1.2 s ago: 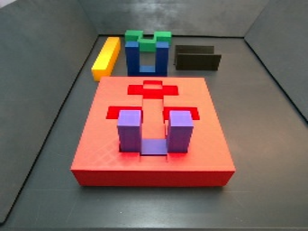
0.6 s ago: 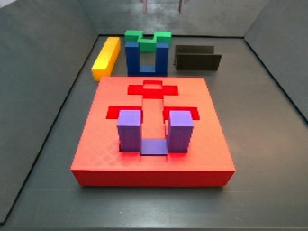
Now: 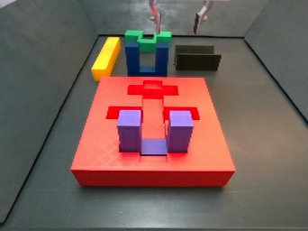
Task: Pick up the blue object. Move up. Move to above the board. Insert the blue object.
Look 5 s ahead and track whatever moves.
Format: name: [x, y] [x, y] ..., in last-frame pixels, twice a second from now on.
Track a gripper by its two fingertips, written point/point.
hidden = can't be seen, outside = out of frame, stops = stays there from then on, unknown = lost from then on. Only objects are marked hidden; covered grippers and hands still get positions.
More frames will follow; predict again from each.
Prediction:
blue U-shaped block: [147, 61] [147, 61] [147, 61] [147, 61] [147, 60] [148, 59] [149, 61] [151, 59] [152, 37] [152, 2] [135, 0]
gripper: [195, 31]/[159, 31] [192, 43]/[156, 42] [185, 51]/[150, 49] [179, 54]/[146, 51] [179, 54]/[145, 51] [170, 51]/[155, 50] [171, 54]/[156, 53] [174, 49]/[158, 48] [176, 30]/[160, 29] outside outside

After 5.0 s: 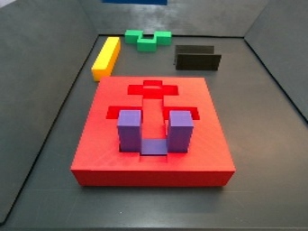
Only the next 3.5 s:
blue U-shaped block: [135, 0] [141, 5] [148, 10] [159, 38] [163, 63] [161, 62] [158, 65] [155, 68]
gripper: outside outside outside [201, 20]/[178, 22] [193, 47]/[172, 48] [191, 48]/[171, 48] [188, 51]/[167, 50] [185, 55]/[165, 54]

